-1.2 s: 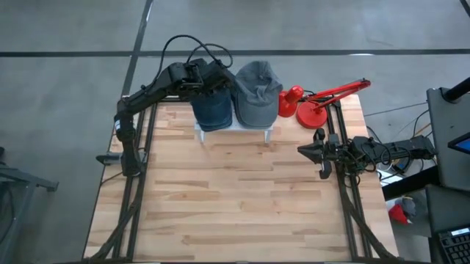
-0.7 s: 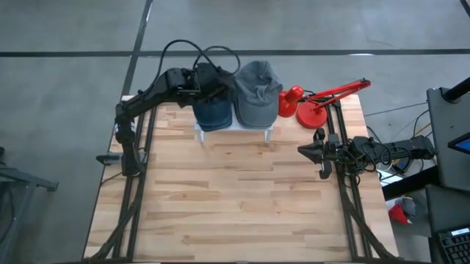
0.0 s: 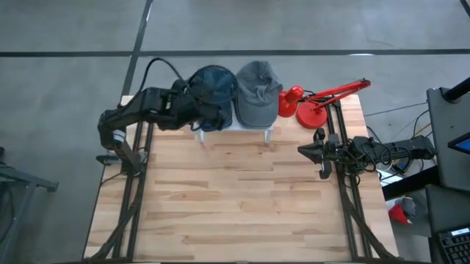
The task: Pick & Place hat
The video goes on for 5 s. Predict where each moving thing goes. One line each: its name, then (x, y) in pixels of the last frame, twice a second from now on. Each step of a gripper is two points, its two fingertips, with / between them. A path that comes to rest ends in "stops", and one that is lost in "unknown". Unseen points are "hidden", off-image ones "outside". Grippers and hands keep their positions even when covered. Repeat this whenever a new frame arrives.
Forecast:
robot's left gripper: (207, 91)/(218, 98) (202, 101)/(212, 112) (200, 119)/(208, 130) (196, 134)/(198, 146) (186, 141)/(187, 151) (182, 144)/(183, 153) (179, 144)/(179, 153) (182, 148)/(182, 156) stops
robot's right gripper: (298, 150)/(298, 149) (298, 150)/(298, 149) (298, 150)/(298, 149) (298, 154)/(298, 153) (298, 154)/(298, 153) (299, 153)/(299, 152) (306, 151)/(306, 150) (301, 159)/(300, 157) (300, 164)/(300, 162) (303, 168)/(303, 166) (302, 168)/(302, 167)

